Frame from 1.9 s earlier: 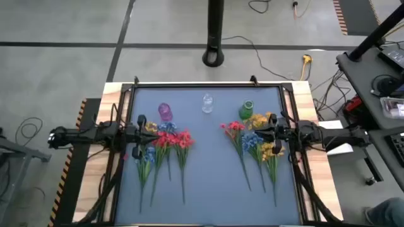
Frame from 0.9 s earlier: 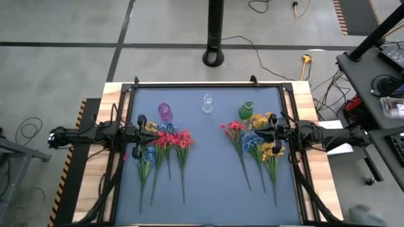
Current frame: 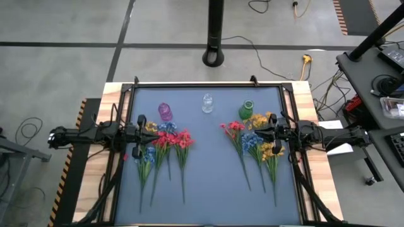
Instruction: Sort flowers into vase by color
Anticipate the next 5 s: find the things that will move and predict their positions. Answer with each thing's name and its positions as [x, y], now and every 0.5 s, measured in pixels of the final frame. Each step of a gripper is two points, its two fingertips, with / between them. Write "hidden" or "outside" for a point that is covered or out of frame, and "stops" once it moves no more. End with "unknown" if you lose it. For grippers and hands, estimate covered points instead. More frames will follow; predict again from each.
red flower sprig: [237, 143] [237, 143] [237, 143] [237, 143] [237, 143] [237, 143] [237, 143] [237, 143] [234, 142] [231, 141] [227, 140]
robot's left gripper: [160, 138]/[160, 138] [160, 138]/[160, 138] [160, 138]/[160, 138] [155, 126]/[155, 126] [152, 131]/[152, 131] [158, 143]/[158, 143] [165, 151]/[165, 151] [177, 150]/[177, 150] [180, 136]/[180, 136] [177, 131]/[177, 131] [178, 131]/[178, 131]
robot's right gripper: [254, 133]/[254, 133] [254, 133]/[254, 133] [255, 129]/[255, 129] [255, 129]/[255, 128] [254, 127]/[254, 126] [255, 138]/[255, 137] [248, 141]/[248, 141] [236, 142]/[239, 140] [234, 145]/[240, 139] [229, 145]/[232, 142] [225, 142]/[225, 142]

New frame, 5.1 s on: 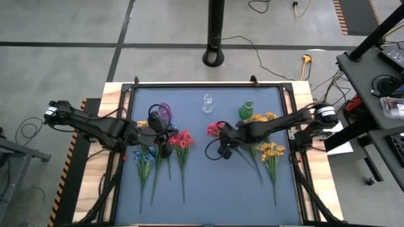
red flower sprig: [226, 140] [238, 138] [234, 119] [235, 73] [223, 64] [219, 64] [216, 68] [213, 75] stops
blue flower sprig: [250, 144] [240, 142] stops
robot's left gripper: [178, 132]/[178, 132] [180, 134]/[180, 134] [182, 135]/[182, 135] [181, 127]/[181, 127] [180, 127]/[180, 127] [180, 127]/[180, 127] [180, 127]/[180, 127] [180, 127]/[180, 127] [179, 129]/[179, 130] [153, 154]/[153, 154] [138, 177]/[138, 177]
robot's right gripper: [225, 141]/[225, 140] [237, 137]/[237, 137] [224, 124]/[224, 124] [229, 76]/[229, 76] [219, 63]/[219, 63] [215, 66]/[215, 66] [212, 70]/[213, 68] [208, 76]/[214, 71] [217, 82]/[223, 76] [223, 102]/[228, 95] [221, 117]/[225, 108]

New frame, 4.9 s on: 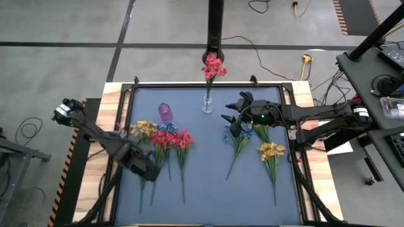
blue flower sprig: [144, 168] [144, 168] [144, 169] [145, 172] [145, 172] [145, 173] [146, 173] [146, 173] [148, 177] [150, 178] [170, 160]
red flower sprig: [160, 153] [160, 153] [160, 153] [160, 153] [160, 153] [160, 153] [160, 153] [160, 153] [163, 155] [166, 161] [163, 165]
yellow flower sprig: [144, 138] [144, 138] [144, 138] [144, 139] [144, 141] [143, 141] [143, 141] [143, 141] [147, 143] [150, 144] [155, 143]
robot's left gripper: [143, 172]/[143, 172] [135, 185]/[140, 187] [139, 185]/[146, 188] [141, 189]/[142, 189] [145, 193]/[145, 193] [147, 184]/[151, 186] [142, 181]/[150, 184] [144, 183]/[149, 185] [143, 186]/[144, 186] [141, 190]/[141, 190] [159, 174]/[159, 174]
robot's right gripper: [221, 115]/[225, 107] [221, 121]/[224, 112] [224, 124]/[226, 116] [224, 130]/[226, 121] stops

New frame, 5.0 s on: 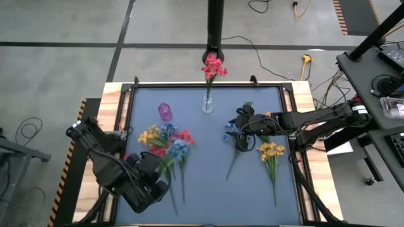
blue flower sprig: [170, 160] [179, 126] [187, 114] [180, 112] [166, 90] [162, 86] [158, 81] [158, 82] [162, 88] stops
robot's left gripper: [159, 174]/[159, 174] [173, 139]/[173, 140] [177, 126]/[177, 126] [176, 119]/[176, 119] [165, 93]/[165, 93] [161, 91]/[161, 91] [158, 91]/[158, 91] [160, 93]/[162, 94] [158, 96]/[165, 100] [157, 106]/[164, 112] [168, 113]/[172, 123]
robot's right gripper: [226, 132]/[228, 123] [227, 132]/[229, 123] [227, 132]/[229, 123] [228, 133]/[229, 124] [227, 133]/[229, 124] [227, 132]/[229, 123] [227, 132]/[229, 123] [227, 132]/[229, 123] [227, 132]/[229, 124] [236, 137]/[240, 131] [254, 161]/[260, 156]

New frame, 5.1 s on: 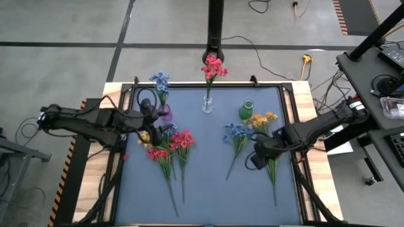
yellow flower sprig: [271, 163] [271, 163] [271, 163] [270, 163] [269, 165] [257, 145] [257, 106] [252, 75] [255, 68] [261, 73] [259, 77]
robot's left gripper: [169, 114]/[173, 125] [172, 116]/[176, 127] [174, 118]/[177, 128] stops
robot's right gripper: [260, 164]/[266, 160] [269, 170]/[279, 165] [267, 171]/[276, 166] [267, 170]/[271, 168] [268, 170]/[268, 170] [258, 158]/[258, 158] [252, 111]/[252, 111] [249, 81]/[249, 81] [251, 76]/[251, 76] [255, 79]/[255, 79] [254, 83]/[254, 83]

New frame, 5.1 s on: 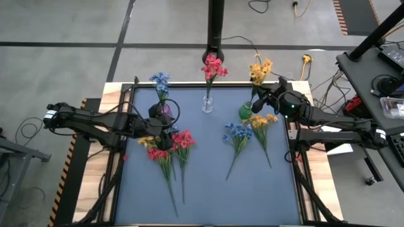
yellow flower sprig: [258, 78] [253, 88] stops
robot's left gripper: [175, 120]/[178, 130] [175, 120]/[178, 131] [173, 122]/[177, 131] [170, 138]/[175, 146] [178, 149]/[183, 158] [212, 156]/[215, 166] [231, 153]/[234, 163] [231, 155]/[234, 162] [231, 157]/[232, 160] [221, 153]/[221, 153] [220, 156]/[220, 157]
robot's right gripper: [254, 84]/[254, 84] [252, 89]/[256, 85] [254, 94]/[261, 89] [248, 107]/[254, 102] [241, 135]/[244, 129] [251, 150]/[253, 143] stops

